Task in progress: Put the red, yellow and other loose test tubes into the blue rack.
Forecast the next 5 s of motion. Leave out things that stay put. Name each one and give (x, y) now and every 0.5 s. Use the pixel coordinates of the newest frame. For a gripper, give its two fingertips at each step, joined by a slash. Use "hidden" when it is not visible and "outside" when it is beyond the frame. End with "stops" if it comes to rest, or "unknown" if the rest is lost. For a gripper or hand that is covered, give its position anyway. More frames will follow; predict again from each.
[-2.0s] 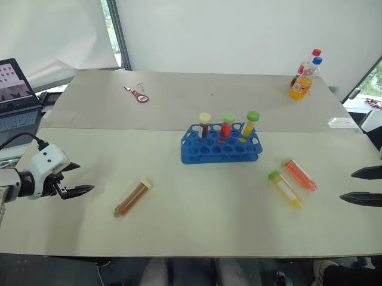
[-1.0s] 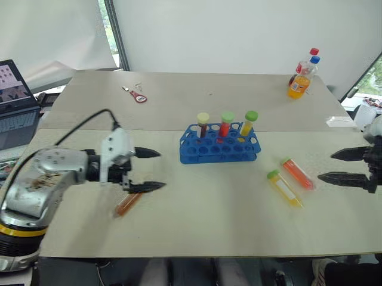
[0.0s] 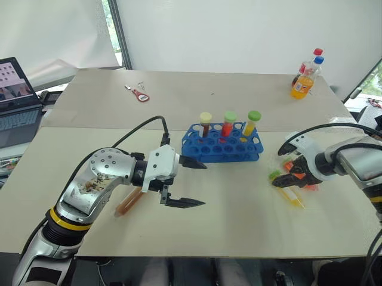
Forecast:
yellow test tube with green cap: (286, 189) (286, 191) (281, 185) (263, 141) (261, 125) (257, 131) (255, 133) (257, 140) stops
red test tube with green cap: (300, 175) (300, 175) (300, 175) (300, 175) (300, 175) hidden (300, 175) hidden (300, 175) (300, 175) (282, 161)
left gripper: (206, 203)/(208, 168) (207, 202)/(208, 167) (203, 198)/(203, 164) (196, 185)/(192, 153) (203, 180)/(196, 149) (210, 178)/(204, 146) (214, 173)/(206, 142) (216, 170)/(206, 141) (213, 195)/(211, 162) (218, 204)/(218, 169) (211, 198)/(209, 164)
right gripper: (271, 184)/(289, 171) (270, 186)/(284, 174) (268, 179)/(278, 170) (255, 132)/(266, 127) (257, 114)/(269, 113) (253, 123)/(266, 122) (252, 124)/(264, 124) (257, 141)/(279, 135) (291, 163)/(312, 151) (284, 175)/(299, 160) (267, 159)/(281, 149)

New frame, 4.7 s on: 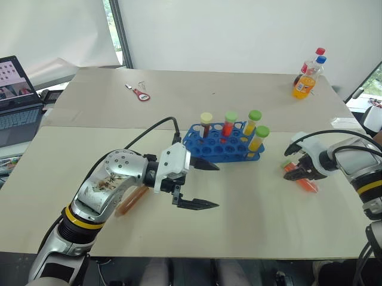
red test tube with green cap: (300, 176) (270, 150) (241, 124) (237, 124) (231, 128) (229, 136) (230, 142) (232, 142) stops
brown test tube with pale yellow cap: (133, 198) (133, 198) (133, 198) (133, 198) (133, 198) (133, 198) (133, 198) (133, 198) (141, 190) (176, 159) (212, 127)
left gripper: (220, 206)/(220, 169) (206, 193)/(202, 160) (192, 181)/(184, 151) (194, 175)/(184, 147) (197, 172)/(186, 144) (191, 168)/(179, 142) (165, 177)/(153, 155) (147, 197)/(136, 177) (159, 193)/(148, 175) (193, 158)/(181, 144) (226, 123)/(214, 113)
right gripper: (283, 177)/(295, 166) (257, 146)/(272, 138) (231, 116)/(248, 111) (228, 115)/(244, 113) (224, 121)/(238, 119) (222, 133)/(238, 129) (217, 163)/(233, 147) (207, 191)/(215, 164) (211, 197)/(217, 169) (223, 190)/(233, 164) (234, 183)/(248, 159)

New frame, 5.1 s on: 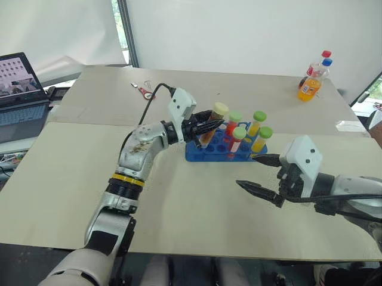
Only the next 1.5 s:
brown test tube with pale yellow cap: (213, 126) (215, 129) (218, 132) (211, 142)
left gripper: (224, 120)/(213, 111) (227, 123)/(216, 115) (229, 125)/(218, 119) (224, 144)/(211, 127)
right gripper: (236, 181)/(251, 158) (236, 175)/(254, 155) (236, 167)/(257, 149) (237, 163)/(258, 145)

